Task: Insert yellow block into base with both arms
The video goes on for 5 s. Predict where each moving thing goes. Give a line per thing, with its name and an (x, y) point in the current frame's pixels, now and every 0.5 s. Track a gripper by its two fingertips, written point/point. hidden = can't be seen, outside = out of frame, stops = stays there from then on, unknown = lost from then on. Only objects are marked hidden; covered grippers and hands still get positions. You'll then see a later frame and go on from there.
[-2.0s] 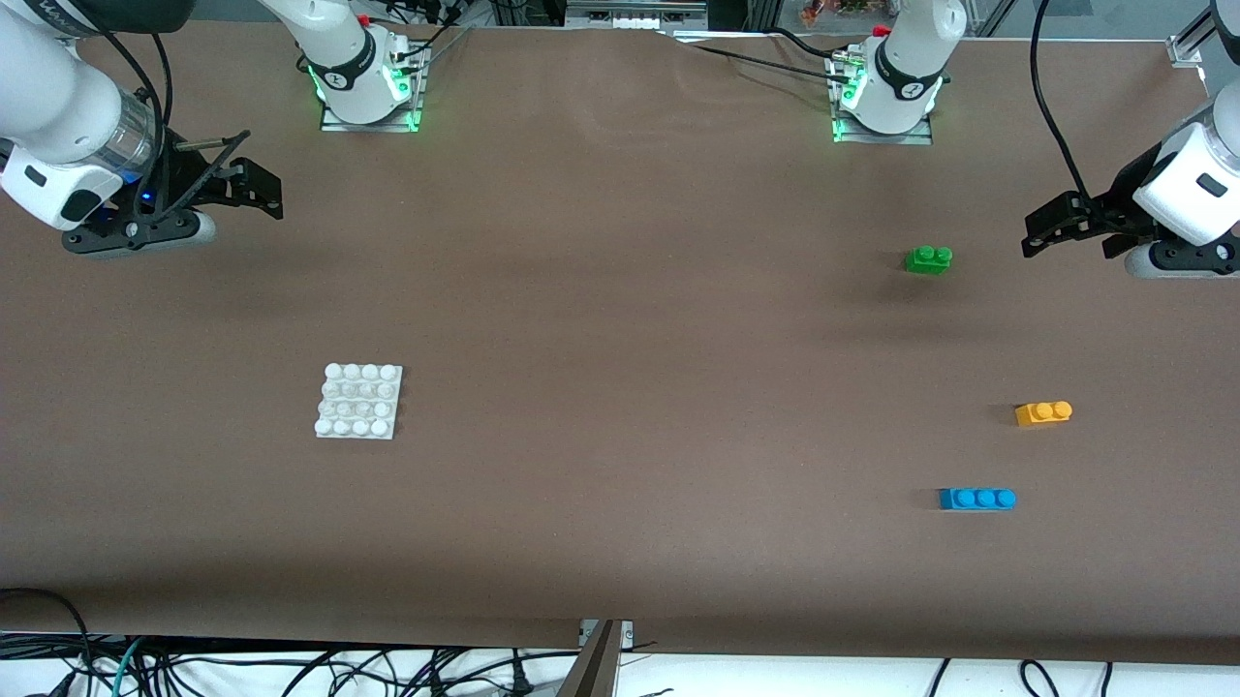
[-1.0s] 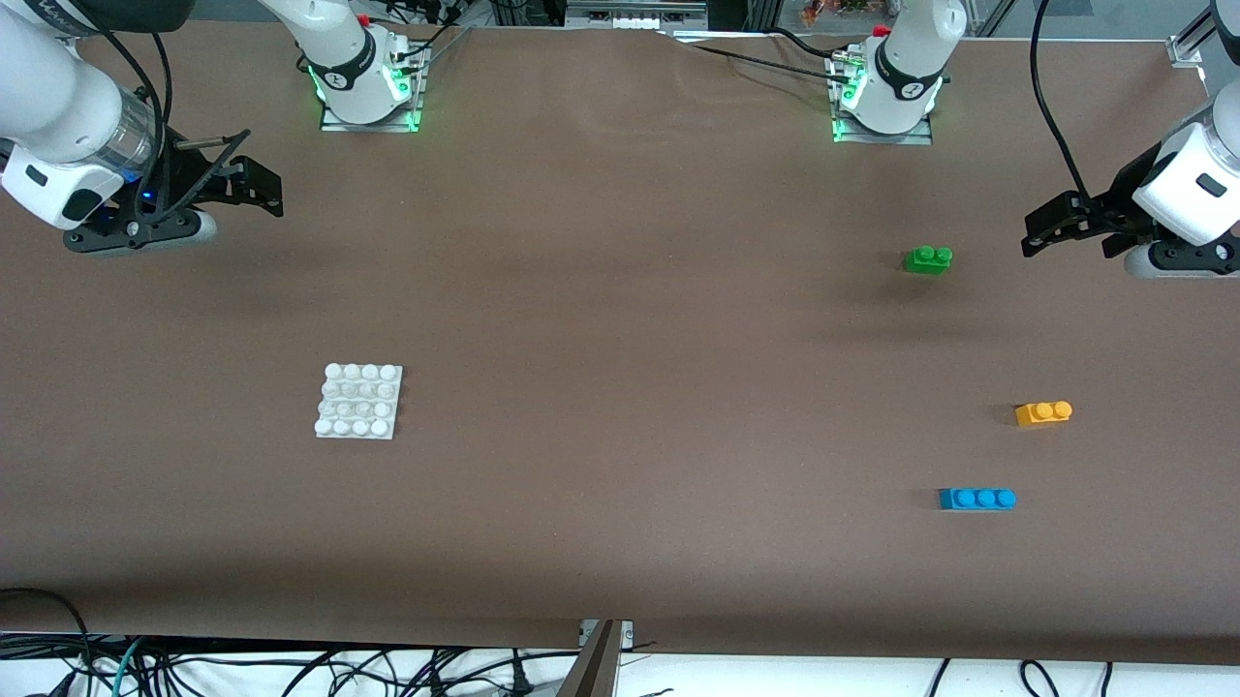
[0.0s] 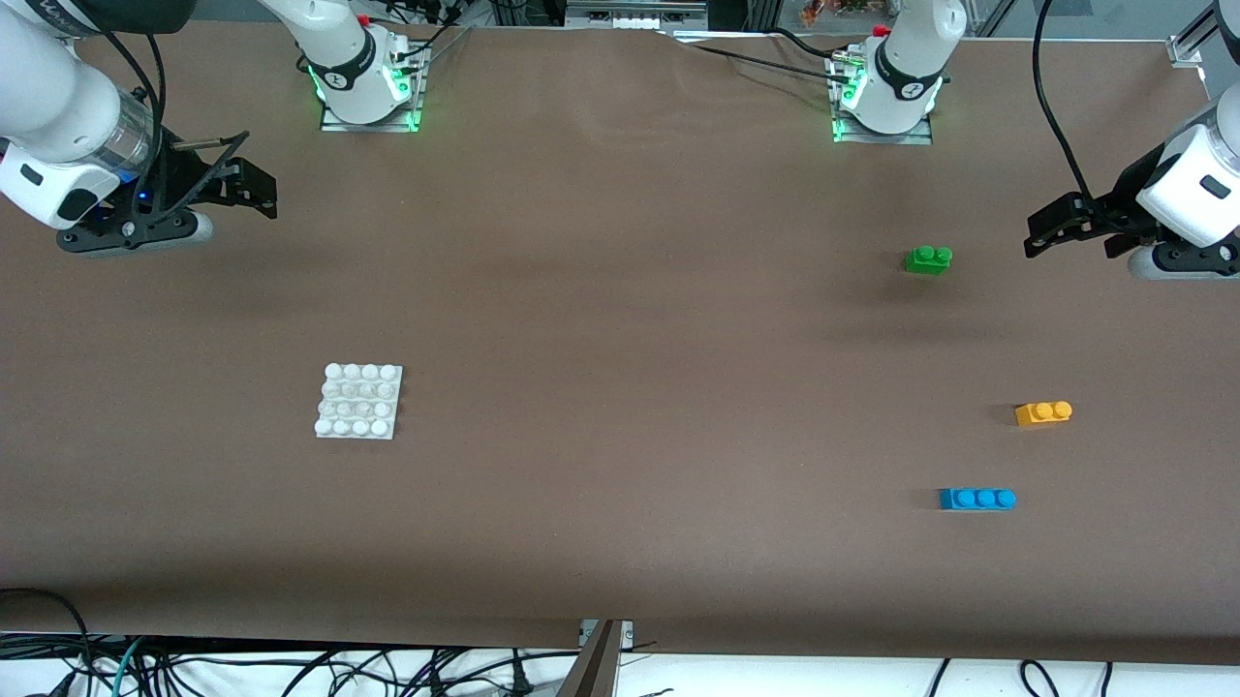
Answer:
robot's right gripper: (198, 222)/(270, 212) (199, 222)/(271, 212) (186, 224)/(260, 214) (186, 228)/(259, 218) (192, 237)/(264, 227) (240, 320)/(302, 314) (280, 370)/(333, 367) (296, 388)/(345, 386) (296, 402)/(345, 400) (300, 407)/(348, 406) (306, 408)/(349, 408)

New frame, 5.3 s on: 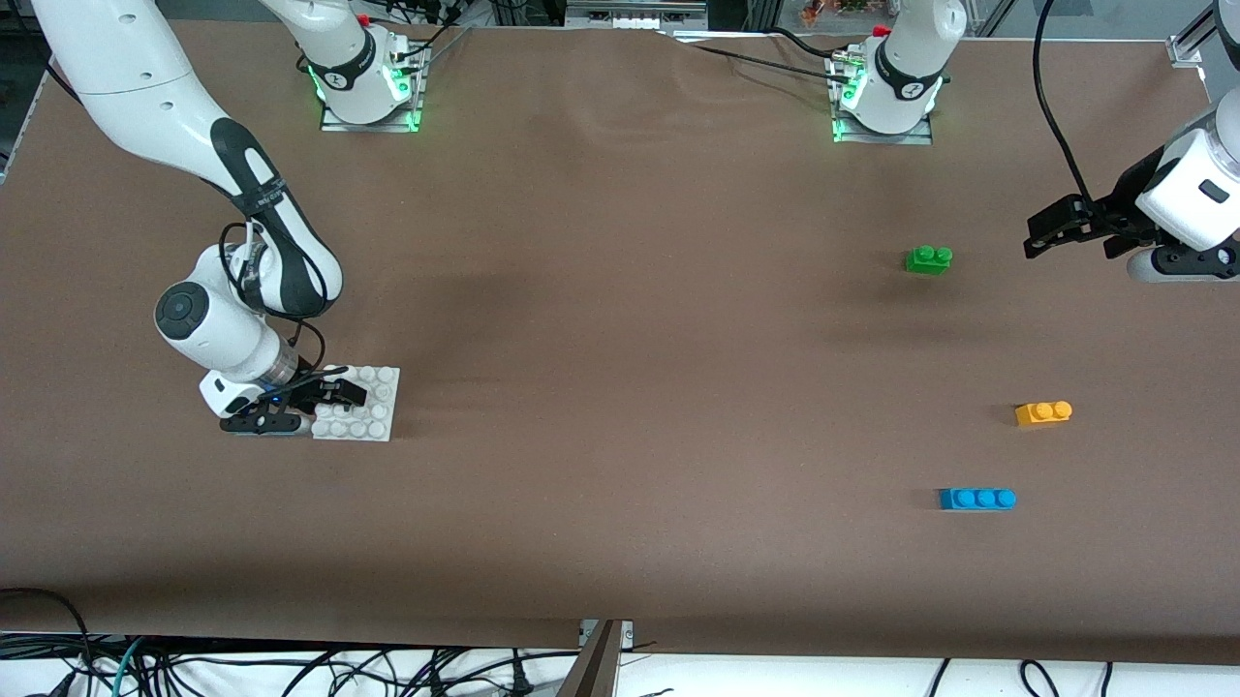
white studded base: (356, 403) (370, 405) (384, 406) (423, 402) (469, 390) (520, 385) (576, 378) (623, 365) (650, 353) (657, 350) (661, 352)
robot's right gripper: (311, 410)/(352, 410) (327, 412)/(368, 411) (344, 411)/(382, 412) (384, 405)/(420, 407) (431, 395)/(467, 395) (482, 387)/(519, 389) (535, 379)/(572, 382) (586, 365)/(623, 366) (613, 356)/(650, 356) (619, 353)/(656, 353) (614, 355)/(663, 357)

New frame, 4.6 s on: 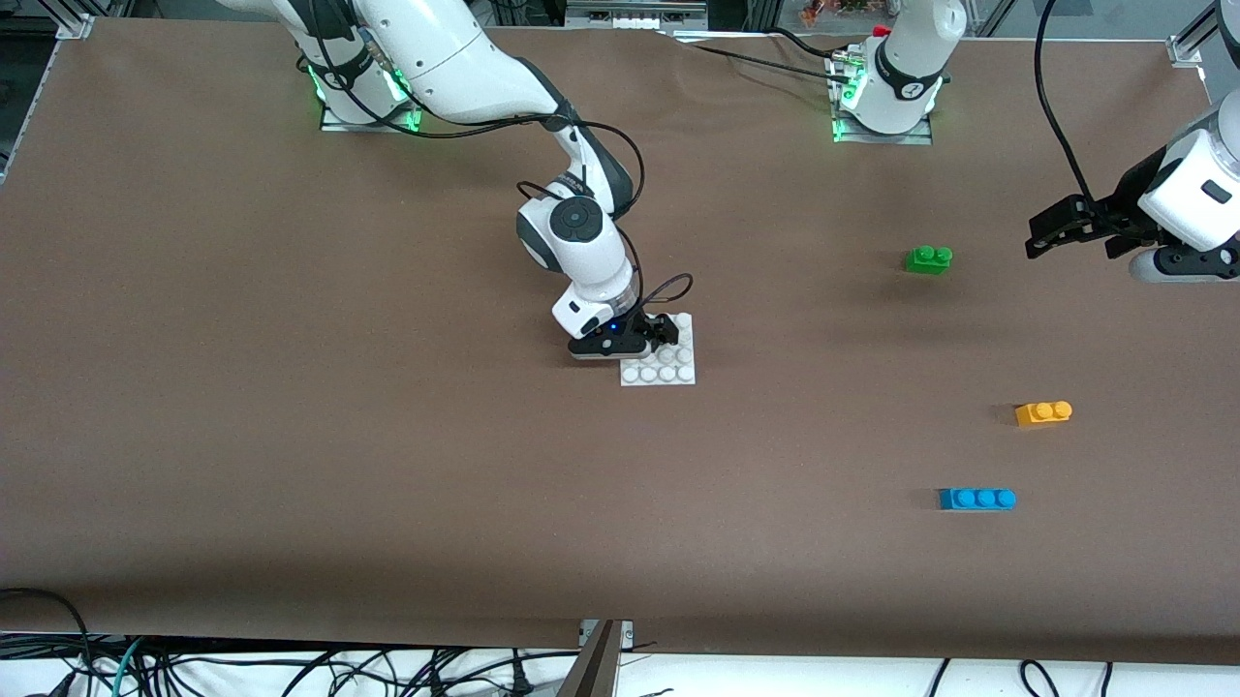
robot's left gripper: (1031, 250)/(1105, 249) (1031, 250)/(1105, 249) (1030, 250)/(1104, 249) (1031, 250)/(1104, 249) (1025, 252)/(1098, 251) (1030, 330)/(1095, 324) (1047, 394)/(1107, 387) (1033, 407)/(1087, 401) (1030, 418)/(1081, 411) stops
robot's right gripper: (619, 353)/(657, 353) (609, 357)/(660, 360) (492, 348)/(553, 351) (307, 269)/(375, 264) (213, 213)/(285, 203) (180, 213)/(254, 202) (178, 213)/(253, 202) (166, 210)/(242, 203) (150, 209)/(228, 202) stops

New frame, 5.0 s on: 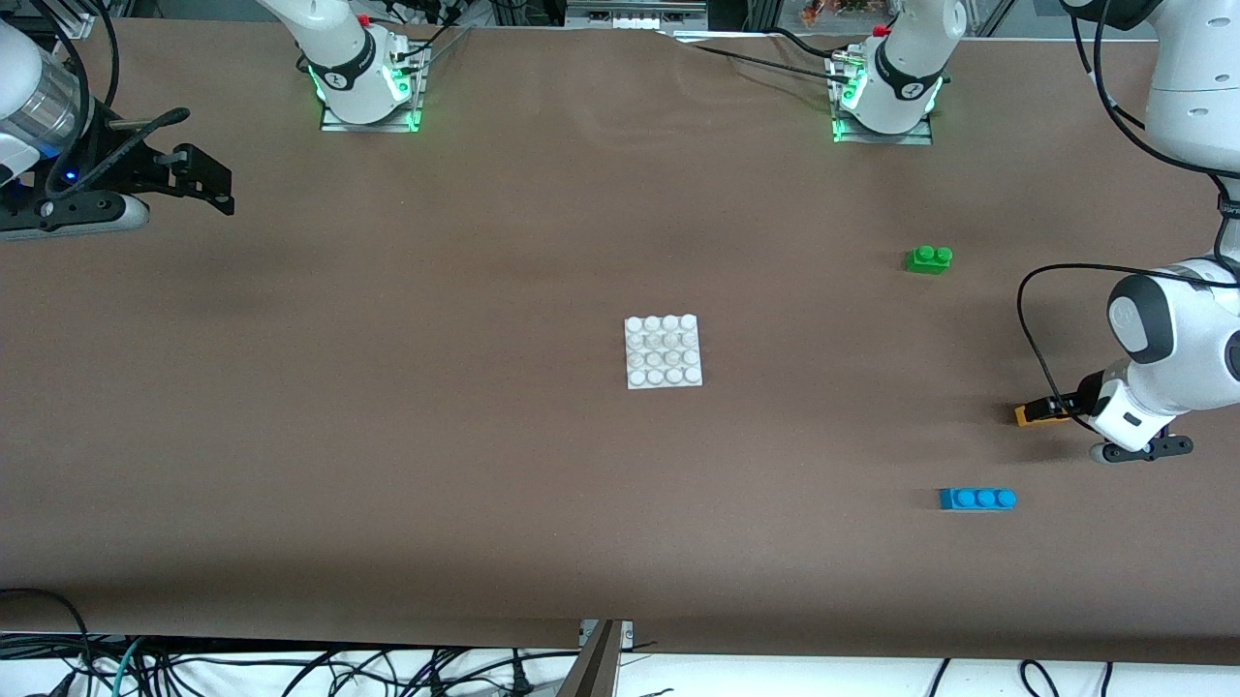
yellow block: (1042, 412) (1042, 412) (1043, 413) (1054, 422) (1035, 417) (869, 388) (735, 349) (676, 342) (668, 339) stops
robot's left gripper: (1029, 415)/(1074, 409) (1028, 415)/(1070, 410) (1032, 416)/(1066, 412) (1048, 425)/(1083, 420) (1027, 418)/(1068, 419) (866, 398)/(908, 399) (684, 326)/(723, 327) (652, 337)/(688, 339) (646, 330)/(681, 332) stops

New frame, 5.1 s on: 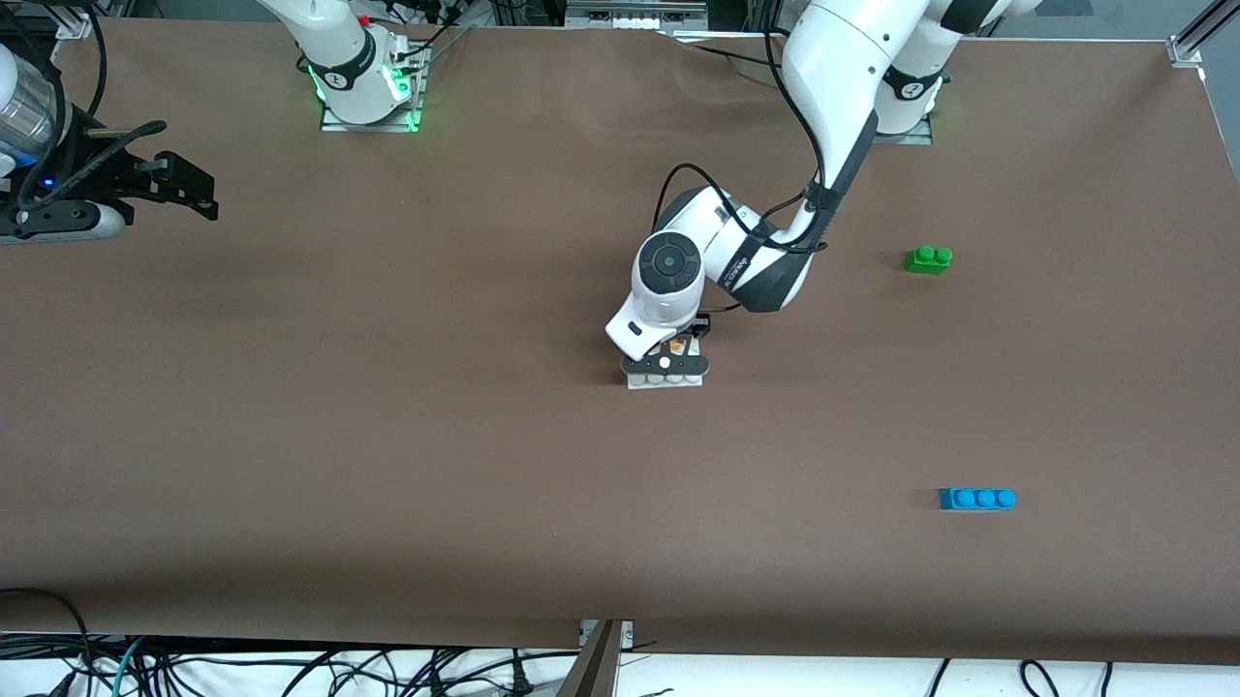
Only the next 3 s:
robot's left gripper: (644, 334)/(678, 335) (644, 335)/(678, 334) (639, 335)/(683, 333) (664, 334)/(721, 328) (790, 333)/(856, 320) (948, 294)/(1020, 290) (1004, 260)/(1077, 266)

